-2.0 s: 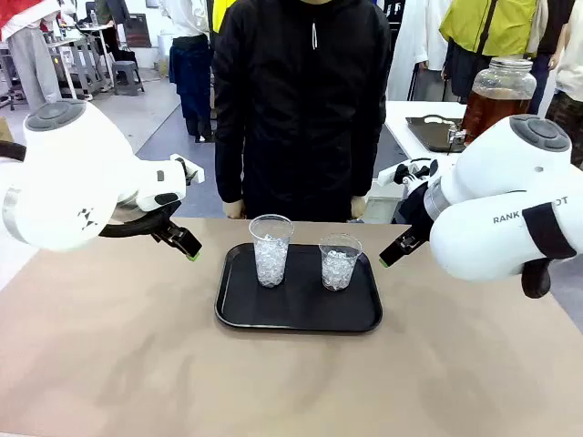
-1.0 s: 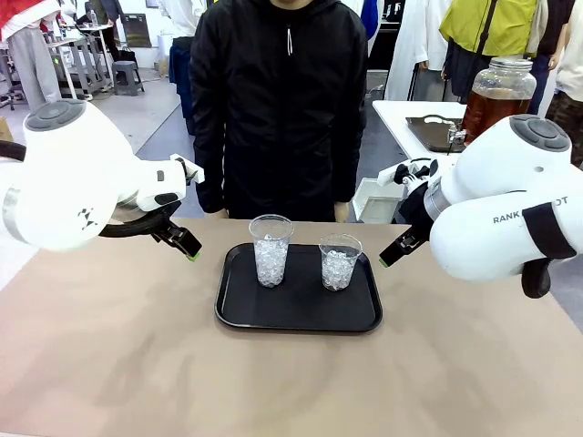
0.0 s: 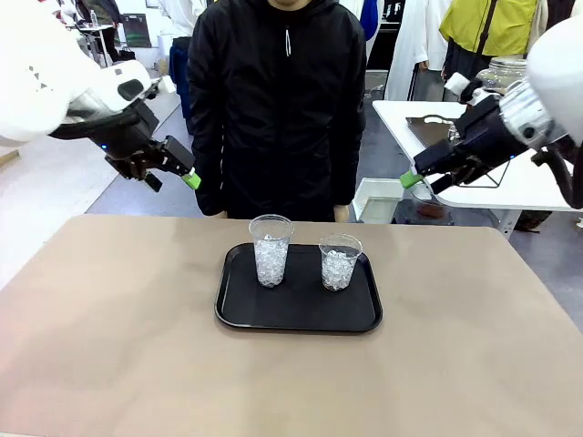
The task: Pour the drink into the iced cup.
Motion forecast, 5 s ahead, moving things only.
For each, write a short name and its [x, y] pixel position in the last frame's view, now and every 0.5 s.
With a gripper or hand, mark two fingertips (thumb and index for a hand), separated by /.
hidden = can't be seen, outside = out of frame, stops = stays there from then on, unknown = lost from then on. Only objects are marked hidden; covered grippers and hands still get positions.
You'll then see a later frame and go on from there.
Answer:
hand on the left: [227, 225]/[221, 231] [229, 225]/[223, 231] [230, 224]/[225, 230] [233, 224]/[227, 230] [234, 224]/[228, 230] [236, 223]/[230, 229] [237, 223]/[232, 229] [238, 221]/[233, 228] [245, 219]/[240, 224] [258, 214]/[252, 218] [256, 213]/[251, 216]
hand on the right: [335, 221]/[340, 226] [337, 221]/[342, 226] [337, 222]/[343, 227] [339, 223]/[344, 227] [340, 223]/[345, 228] [342, 223]/[347, 228] [348, 223]/[354, 227] [359, 201]/[360, 201] [338, 166]/[324, 167] [301, 193]/[280, 214] [297, 198]/[277, 219]
robot's left gripper: [196, 185]/[161, 190] [198, 180]/[172, 204] [198, 183]/[173, 205] [198, 182]/[176, 210] [192, 179]/[180, 215] [196, 181]/[189, 218] [194, 171]/[193, 208] stops
robot's right gripper: [431, 189]/[404, 179] [420, 209]/[403, 183] [417, 215]/[399, 190] [409, 228]/[395, 196] [411, 227]/[406, 189] [407, 218]/[407, 179] stops

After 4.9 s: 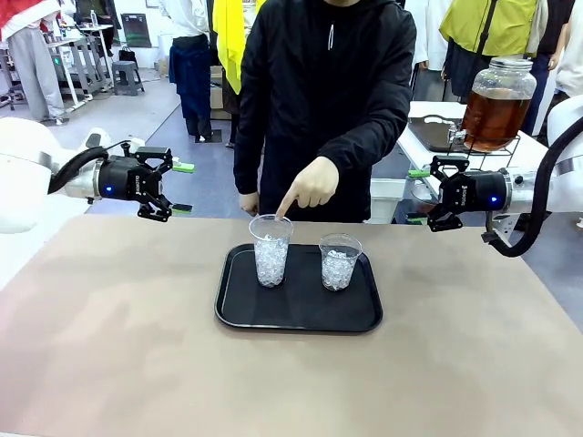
hand on the left: [258, 212]/[252, 216] [251, 214]/[246, 218] [242, 217]/[237, 221] [234, 219]/[229, 225] stops
hand on the right: [297, 198]/[277, 219] [299, 197]/[278, 219] [299, 197]/[278, 219] [298, 196]/[278, 218] [294, 193]/[274, 216] [296, 194]/[276, 217] [298, 195]/[278, 218] [298, 197]/[278, 219] [300, 199]/[279, 221] [302, 202]/[284, 222] [320, 211]/[313, 224]
robot's left gripper: [194, 171]/[192, 208] [194, 171]/[193, 208] [190, 178]/[195, 201] [189, 187]/[196, 204] [192, 193]/[199, 201] [208, 220]/[213, 206] [212, 230]/[216, 211] [214, 233]/[218, 213] [226, 251]/[231, 225] [239, 253]/[241, 230] [245, 257]/[247, 233]

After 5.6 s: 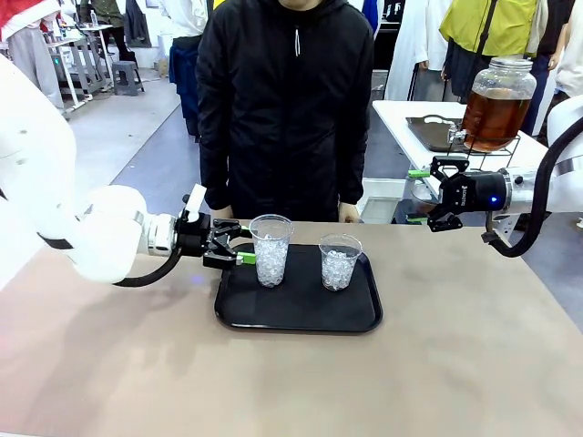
tall clear plastic cup with ice: [271, 249] [271, 249] [271, 249] [271, 249] [271, 248] [274, 229] [281, 192] [283, 183] stops
hand on the right: [341, 221]/[347, 225] [342, 221]/[347, 226] [342, 221]/[348, 227] [343, 222]/[348, 227] [343, 223]/[348, 228] [344, 224]/[349, 229] [345, 224]/[350, 229] [346, 223]/[351, 227] [346, 221]/[353, 224] [308, 151]/[316, 166] [279, 144]/[305, 163]
robot's left gripper: [256, 258]/[259, 235] [264, 260]/[266, 237] [272, 264]/[275, 240] [278, 266]/[280, 243] [281, 262]/[282, 244] [284, 243]/[283, 227] [293, 197]/[292, 185] [295, 189]/[292, 177] stops

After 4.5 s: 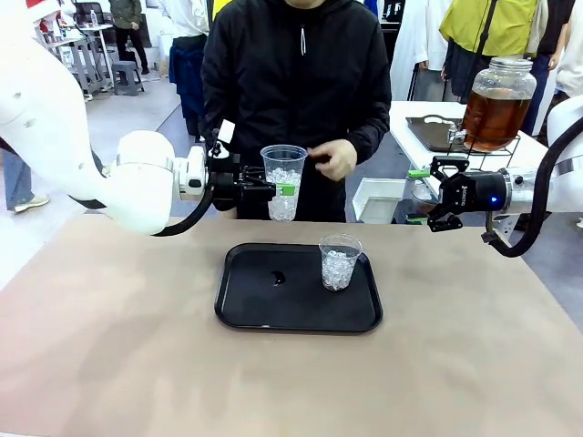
tall clear plastic cup with ice: [283, 181] [283, 181] [283, 181] [283, 181] [283, 181] [284, 180] [284, 179] [287, 178] [291, 172] [308, 163] [340, 160]
hand on the left: [236, 222]/[230, 229] [235, 219]/[230, 225] [249, 214]/[244, 218] [260, 209]/[255, 212] [258, 211]/[254, 214] [255, 212]/[251, 215] [252, 211]/[249, 214] [253, 211]/[250, 214] [252, 212]/[248, 215] [253, 215]/[248, 219] [259, 220]/[254, 226]
hand on the right: [308, 151]/[316, 166] [279, 144]/[305, 163] [271, 156]/[280, 168] [271, 156]/[279, 167] [271, 156]/[279, 167] [271, 154]/[279, 164] [273, 152]/[281, 162] [276, 151]/[284, 161] [280, 145]/[290, 154] [296, 138]/[310, 147] [327, 140]/[347, 148]
robot's left gripper: [295, 190]/[292, 178] [295, 190]/[292, 178] [295, 190]/[292, 178] [295, 190]/[292, 178] [295, 189]/[292, 178] [294, 190]/[291, 177] [276, 199]/[274, 183] [235, 218]/[237, 199] [207, 230]/[210, 209] stops

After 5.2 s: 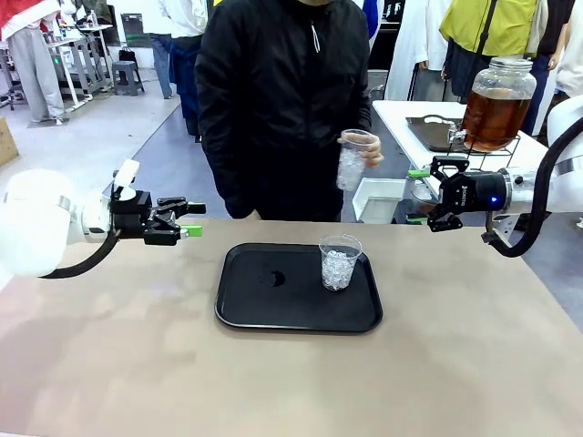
tall clear plastic cup with ice: [353, 158] [401, 159] [423, 160] [434, 156] [440, 154] stops
hand on the left: [261, 222]/[256, 229] [369, 180]/[376, 182] [424, 140]/[433, 137] [437, 123]/[441, 115] [453, 121]/[457, 110] [460, 128]/[467, 124] stops
hand on the right: [339, 140]/[362, 148] [391, 142]/[411, 149] [417, 140]/[435, 147] [429, 136]/[445, 142] [434, 134]/[449, 142] stops

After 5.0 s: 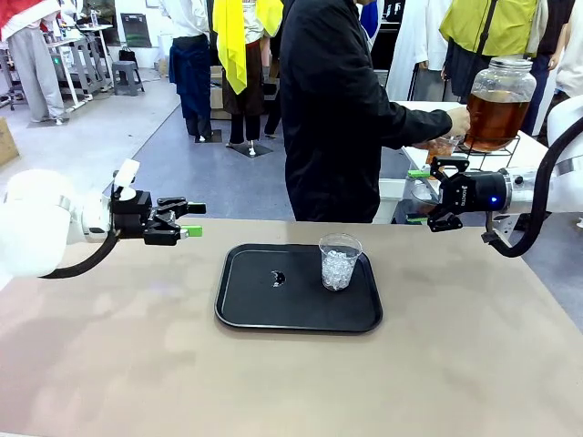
tall clear plastic cup with ice: [440, 155] [439, 156] [433, 154] [416, 147] [412, 131] [429, 104] [436, 109] stops
hand on the left: [463, 129]/[469, 126] [455, 128]/[460, 124] [453, 132]/[458, 129] [429, 165]/[428, 172] [393, 204]/[386, 215] [370, 218]/[364, 225] [359, 221]/[353, 227] [351, 221]/[344, 228] [346, 222]/[339, 229] [342, 223]/[335, 231] [338, 225]/[331, 232]
hand on the right: [434, 136]/[448, 144] [433, 136]/[447, 144] [427, 134]/[441, 142] [413, 132]/[426, 135] [416, 121]/[424, 121] [435, 95]/[437, 93] [442, 102]/[445, 99] [447, 104]/[447, 100] [437, 115]/[437, 112] [417, 132]/[421, 132] [398, 148]/[404, 151]

